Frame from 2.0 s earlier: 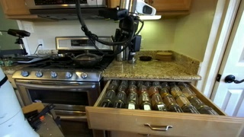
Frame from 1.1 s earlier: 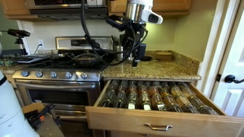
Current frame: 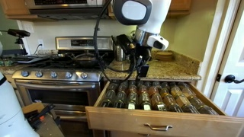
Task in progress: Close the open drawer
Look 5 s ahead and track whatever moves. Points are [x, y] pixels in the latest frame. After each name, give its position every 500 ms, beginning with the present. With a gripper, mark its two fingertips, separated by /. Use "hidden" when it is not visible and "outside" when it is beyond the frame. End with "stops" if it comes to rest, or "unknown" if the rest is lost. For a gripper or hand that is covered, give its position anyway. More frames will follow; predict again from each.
gripper: [138, 81]/[131, 70] [141, 92]/[136, 80] [140, 102]/[136, 89] [142, 111]/[139, 98] [142, 109]/[139, 97] [142, 107]/[138, 95] [140, 110]/[137, 97] [139, 115]/[136, 102] [140, 117]/[138, 104] [142, 120]/[140, 107] [141, 116]/[139, 103]

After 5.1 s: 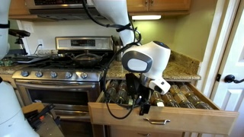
wooden spice drawer: [156, 104] [154, 98] [154, 97] [154, 97] [154, 97] [154, 97] [154, 97] [154, 97] [154, 97] [153, 96] [151, 92]
gripper: [141, 115]/[138, 102] [139, 99]/[135, 88] [137, 82]/[133, 73] [137, 89]/[133, 79] [136, 94]/[132, 83] [137, 99]/[134, 88] [141, 100]/[138, 89] [141, 100]/[138, 89] [142, 104]/[139, 92] [141, 103]/[138, 91] [140, 96]/[137, 85]

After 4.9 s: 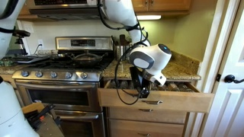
wooden spice drawer: [152, 93] [151, 90] [150, 89] [150, 88] stops
gripper: [140, 98]/[137, 87] [138, 91]/[135, 81] [138, 89]/[135, 79] [137, 87]/[133, 77] [135, 84]/[131, 74] [132, 81]/[129, 71] [134, 83]/[130, 73] [135, 84]/[132, 74] stops

